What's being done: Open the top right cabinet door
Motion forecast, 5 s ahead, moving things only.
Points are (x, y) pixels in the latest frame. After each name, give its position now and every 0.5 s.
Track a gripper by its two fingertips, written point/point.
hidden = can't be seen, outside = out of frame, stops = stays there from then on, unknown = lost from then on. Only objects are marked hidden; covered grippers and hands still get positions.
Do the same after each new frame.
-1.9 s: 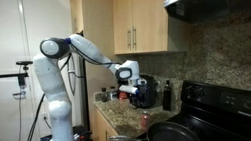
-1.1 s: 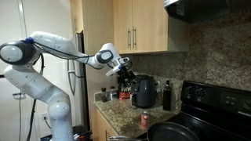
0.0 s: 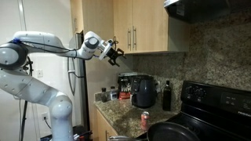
gripper: (126, 58)/(120, 66) (126, 44)/(121, 53) (125, 40)/(120, 49) (123, 36)/(118, 44) (120, 27)/(116, 36) (120, 25)/(116, 33) (119, 26)/(113, 32) (124, 26)/(116, 30) (126, 29)/(118, 31) (133, 28)/(125, 28) (135, 29)/(127, 29)

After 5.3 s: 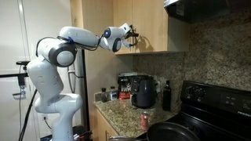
gripper: (138, 35)/(130, 34) (139, 38)/(132, 37) (140, 39)/(133, 38) (140, 39)/(135, 40) (139, 37)/(135, 39) (136, 36)/(134, 37) (135, 36)/(134, 37) (127, 36)/(126, 37) (120, 38)/(120, 38) (116, 26)/(113, 28) (128, 35)/(124, 36)

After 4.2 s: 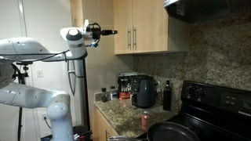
gripper: (117, 32)/(115, 32) (118, 27)/(114, 29) (134, 36)/(129, 37) (133, 35)/(127, 36) (136, 37)/(130, 40) (138, 36)/(132, 38) (139, 33)/(133, 36) (139, 34)/(134, 36) (137, 34)/(134, 36) (136, 38)/(135, 38) (135, 38)/(135, 38)

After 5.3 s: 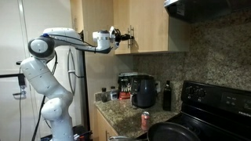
light wooden cabinet door: (149, 25) (145, 25) (142, 25) (139, 25) stops
gripper: (133, 37)/(132, 38) (127, 36)/(126, 37) (120, 36)/(120, 37) (114, 42)/(115, 42) (107, 62)/(109, 62) (114, 61)/(114, 61) (117, 50)/(117, 51) (116, 46)/(116, 46) (111, 51)/(111, 51) (96, 53)/(98, 54) (107, 67)/(110, 65)

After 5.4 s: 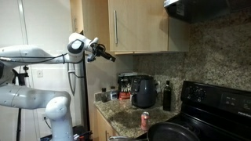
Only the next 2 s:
gripper: (115, 60)/(115, 59) (112, 41)/(111, 44) (111, 35)/(112, 40) (111, 31)/(115, 37) (108, 32)/(113, 37)

